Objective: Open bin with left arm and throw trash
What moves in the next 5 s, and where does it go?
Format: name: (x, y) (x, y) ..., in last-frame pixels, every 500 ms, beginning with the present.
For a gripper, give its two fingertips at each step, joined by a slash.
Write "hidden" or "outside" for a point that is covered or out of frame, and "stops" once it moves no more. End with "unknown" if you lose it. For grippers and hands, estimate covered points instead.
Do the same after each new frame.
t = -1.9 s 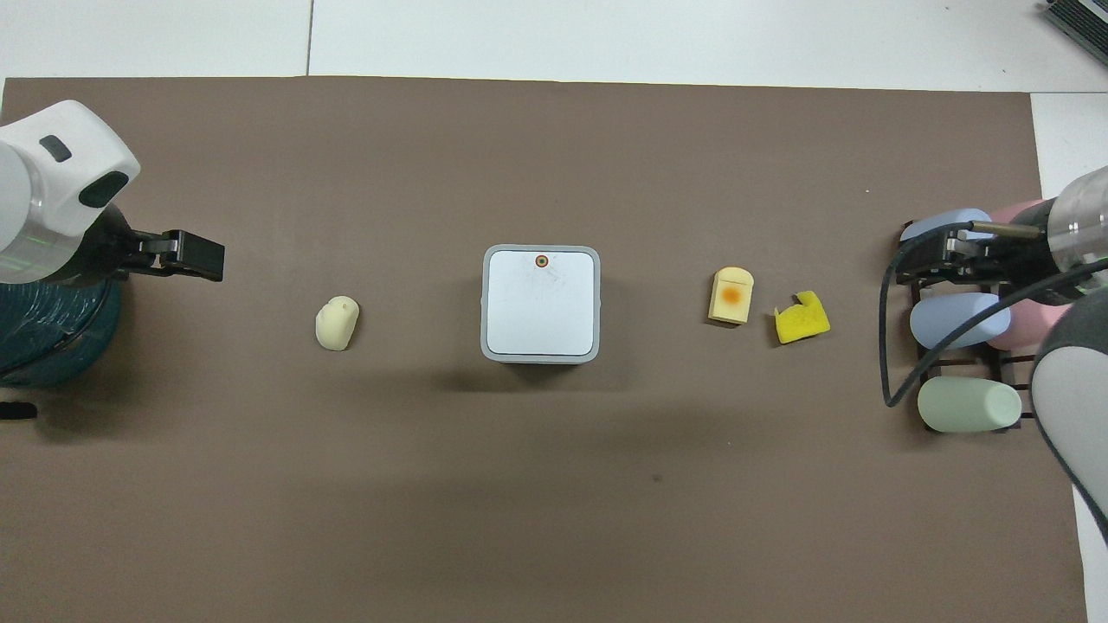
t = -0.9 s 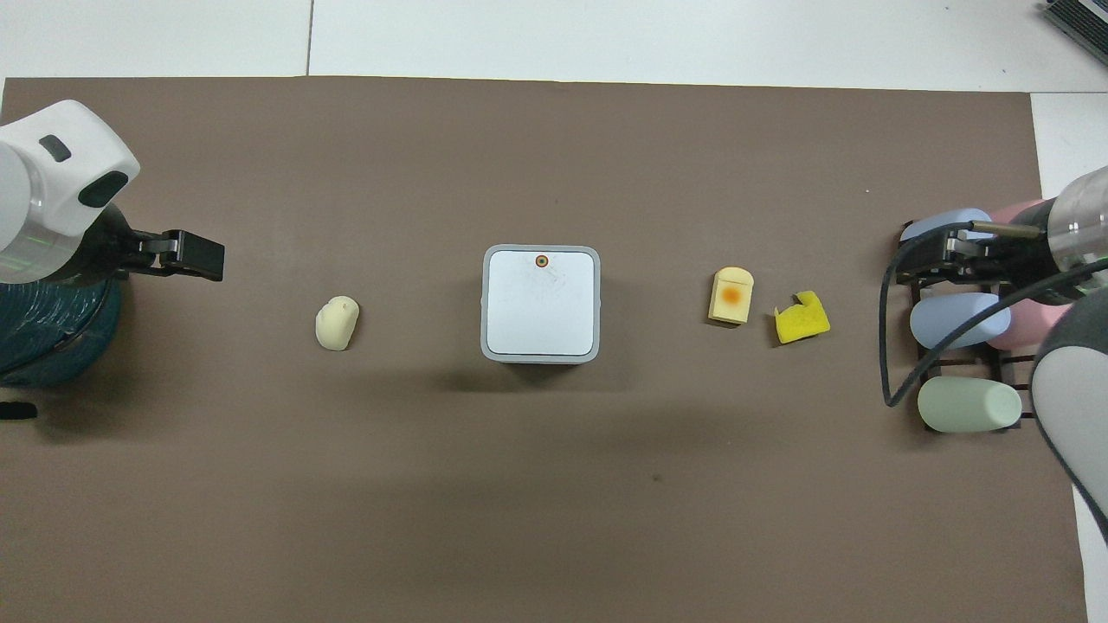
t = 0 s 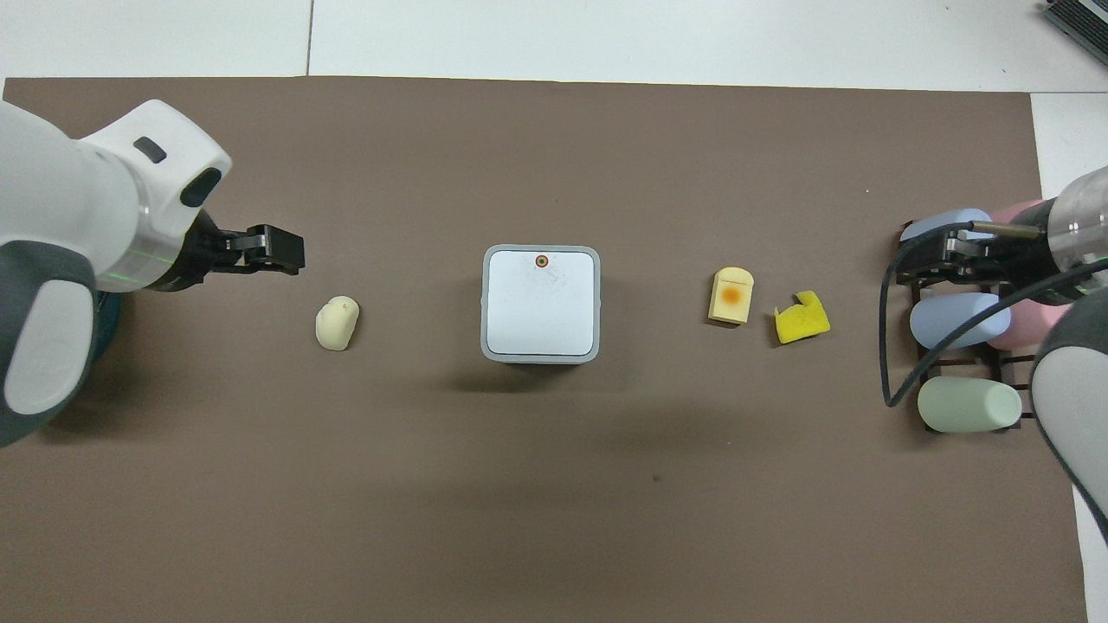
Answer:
white bin lid: (540, 303) (540, 303) (540, 303) (540, 303) (540, 303) (540, 303) (540, 303) (540, 308) (540, 341) stops
robot's left gripper: (283, 262)/(194, 270) (418, 249)/(339, 271) (498, 243)/(426, 271) (505, 230)/(477, 244) (531, 234)/(515, 244) (531, 245)/(524, 250) (539, 252)/(531, 257) (524, 255)/(516, 260) (422, 227)/(413, 232) (330, 250)/(308, 253) (344, 296)/(294, 298)
robot's right gripper: (1001, 288)/(905, 273) (1001, 288)/(905, 273) (1001, 288)/(905, 273) (1001, 288)/(905, 273) (1001, 288)/(905, 273) (1011, 288)/(914, 272) (999, 269)/(906, 253) (918, 277)/(843, 265) (858, 301)/(797, 291) (839, 319)/(788, 311) (810, 284)/(807, 283)

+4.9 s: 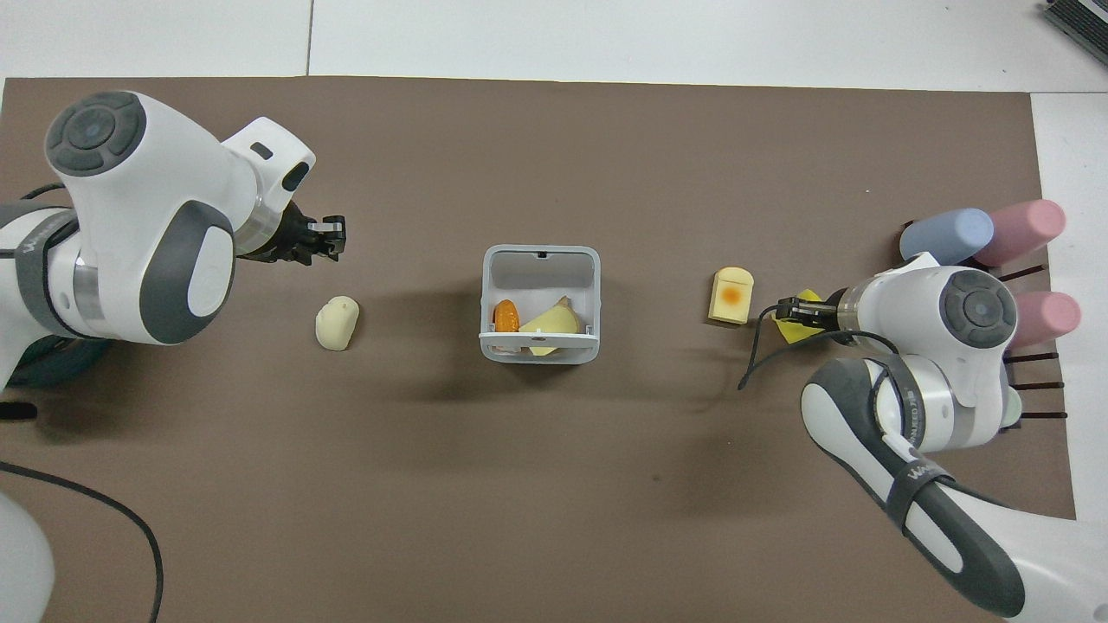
pale oval food scrap: (338, 322) (338, 322) (338, 322) (337, 313) (370, 294) (433, 282) (477, 285) (506, 288) stops
bright yellow scrap: (802, 318) (788, 270) (671, 261) (577, 278) (548, 300) (559, 289) stops
cream scrap with orange spot: (731, 296) (731, 296) (731, 296) (731, 296) hidden (731, 296) (731, 296) (731, 296) (731, 290) (670, 264) (593, 264)
robot's left gripper: (340, 284)/(290, 287) (349, 310)/(301, 312) (337, 316)/(326, 316) (333, 294)/(324, 294) (355, 274)/(348, 274) (439, 268)/(431, 270) (507, 280)/(494, 285) (520, 273)/(472, 293) (393, 234)/(339, 254) (239, 242)/(180, 249) (192, 252)/(108, 252)
robot's right gripper: (821, 299)/(805, 296) (735, 257)/(733, 256) (611, 250)/(609, 249) (563, 304)/(540, 290) (643, 282)/(582, 252) (757, 267)/(695, 251) (782, 302)/(725, 289) (761, 301)/(720, 293) (738, 281)/(733, 279) (672, 245)/(667, 243) (592, 272)/(588, 270)

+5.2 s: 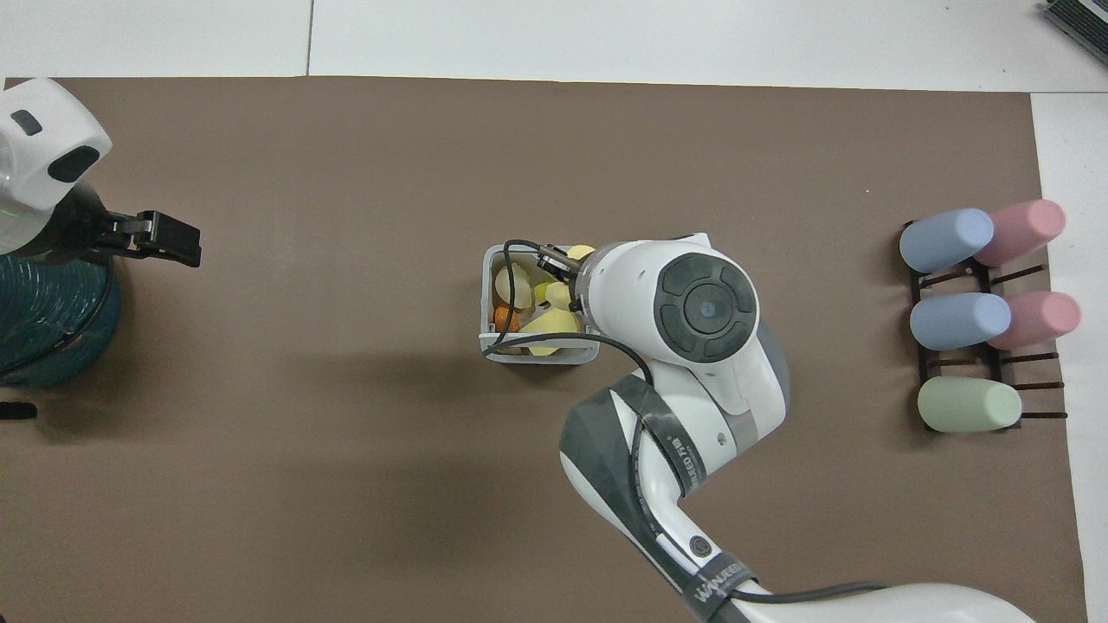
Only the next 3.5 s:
cream scrap with orange spot: (570, 275) (554, 291) (540, 299) stops
robot's right gripper: (579, 297)/(563, 289) (601, 311)/(542, 280) (588, 305)/(526, 274) (701, 257)/(633, 226) (885, 250)/(804, 233) (959, 281)/(866, 270) (973, 293)/(879, 284) (971, 299)/(878, 290)

